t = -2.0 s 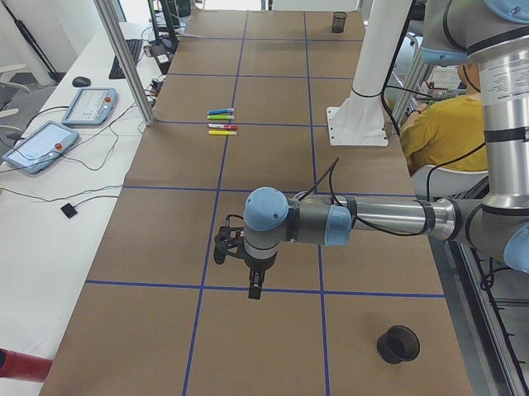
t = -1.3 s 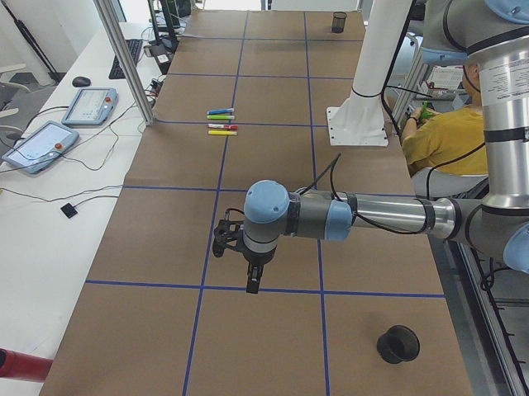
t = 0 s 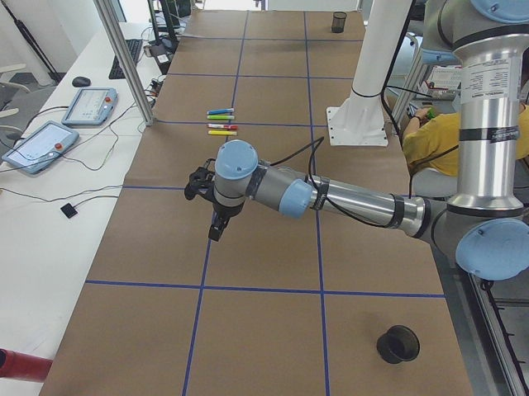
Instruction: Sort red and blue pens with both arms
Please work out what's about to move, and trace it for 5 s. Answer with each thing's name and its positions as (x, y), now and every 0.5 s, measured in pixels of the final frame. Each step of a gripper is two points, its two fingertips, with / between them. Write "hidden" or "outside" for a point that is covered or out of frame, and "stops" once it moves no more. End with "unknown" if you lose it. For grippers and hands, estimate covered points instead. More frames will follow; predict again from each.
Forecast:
left gripper: (213, 240)/(220, 227) (220, 198)/(225, 186) (227, 155)/(229, 146) (229, 140)/(231, 131) (230, 132)/(232, 124) (231, 125)/(232, 117) (232, 130)/(233, 121) stops

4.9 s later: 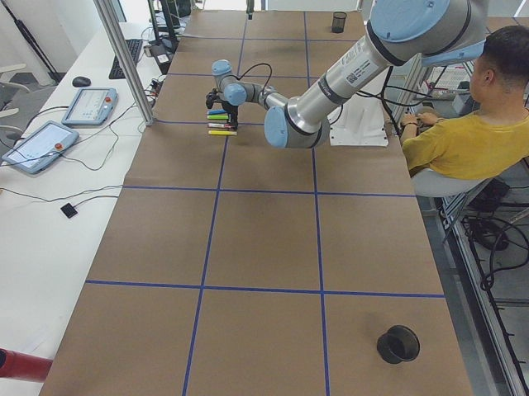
white marker with red cap: (222, 126) (224, 119) (225, 113) (239, 122) (256, 144) (278, 190) (310, 237) (351, 278) (374, 305) (397, 331) (409, 340)
left gripper: (234, 129)/(234, 125) (236, 123)/(236, 120) (238, 118)/(238, 114) (253, 128)/(254, 125) (271, 152)/(273, 148) (294, 199)/(296, 195) (327, 245)/(330, 241) (368, 285)/(373, 279) (393, 311)/(398, 304) (418, 337)/(423, 329) (430, 345)/(434, 338)

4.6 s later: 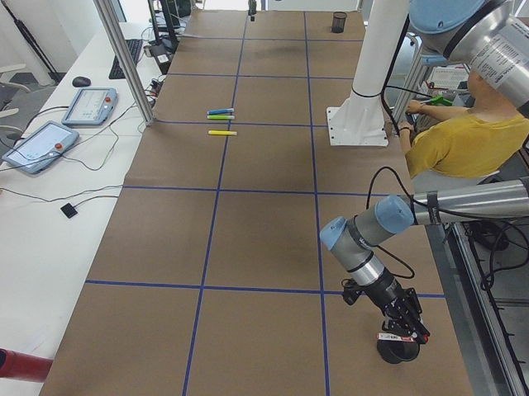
white marker with red cap: (403, 337) (410, 340) (418, 343) (426, 346) (426, 347) (421, 347) (407, 345) stops
left gripper: (423, 342)/(428, 335) (432, 346)/(436, 339) (440, 350)/(444, 342) (448, 354)/(452, 346) (448, 356)/(452, 347) (445, 358)/(450, 344) (434, 362)/(445, 328) (404, 346)/(414, 315) (364, 328)/(369, 304) (329, 310)/(332, 292) (303, 293)/(307, 276)
right gripper: (252, 21)/(252, 17) (252, 21)/(252, 17) (253, 21)/(253, 17) (253, 21)/(253, 17) (253, 21)/(253, 17) (253, 21)/(253, 17) (253, 21)/(253, 17) (253, 21)/(253, 17) (253, 21)/(253, 17) (251, 26)/(251, 21) (244, 39)/(244, 34)

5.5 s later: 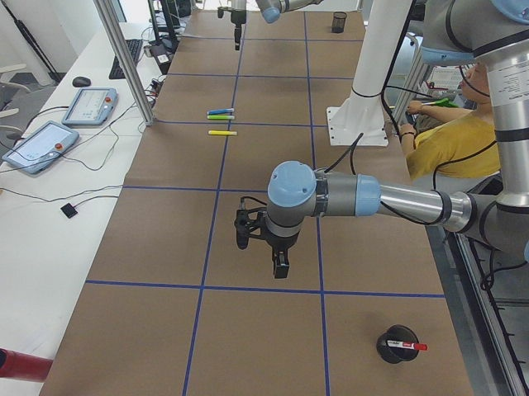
blue marker: (221, 111) (221, 111) (221, 111) (221, 111) (221, 111) (221, 111) (221, 111) (221, 111) (221, 111) (220, 104) (219, 92)
right gripper: (237, 50)/(238, 45) (233, 67)/(234, 61) (230, 84)/(231, 77) (226, 100)/(227, 93) (230, 108)/(231, 101) (232, 111)/(233, 104) (232, 113)/(233, 106) (232, 113)/(233, 107) (232, 112)/(233, 108) (232, 105)/(233, 102) (232, 94)/(233, 91)

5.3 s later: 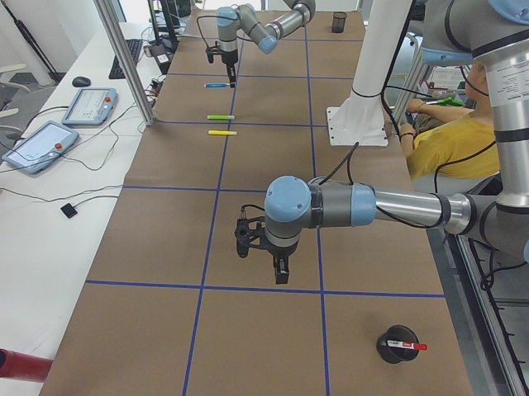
blue marker: (218, 85) (234, 67) (250, 50) (267, 33) (286, 19) (305, 4) (317, 0) (324, 0) (331, 0) (336, 1) (338, 3)
left gripper: (282, 284)/(284, 267) (279, 284)/(281, 268) (276, 285)/(278, 268) (273, 285)/(275, 269) (273, 284)/(274, 267) (272, 283)/(274, 266) (272, 282)/(274, 266) stops
right gripper: (232, 87)/(233, 84) (247, 67)/(247, 64) (262, 47)/(261, 44) (277, 28)/(276, 25) (293, 12)/(291, 10) outside outside outside outside outside outside

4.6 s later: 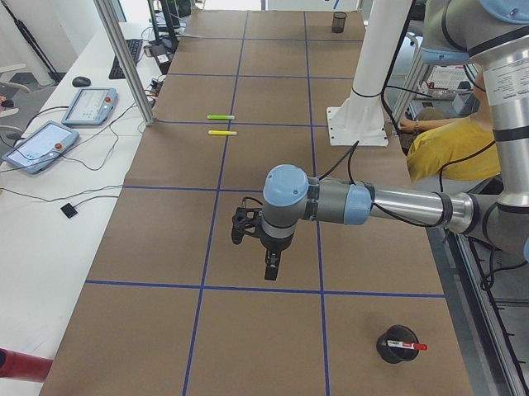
blue marker: (337, 2) (338, 3) (340, 5) (341, 6) (341, 6) (340, 13) (340, 21) stops
right gripper: outside outside outside outside outside outside (331, 3)/(329, 0) (328, 5)/(325, 2) (311, 9)/(308, 5) (293, 12)/(291, 8) (280, 12)/(279, 8)

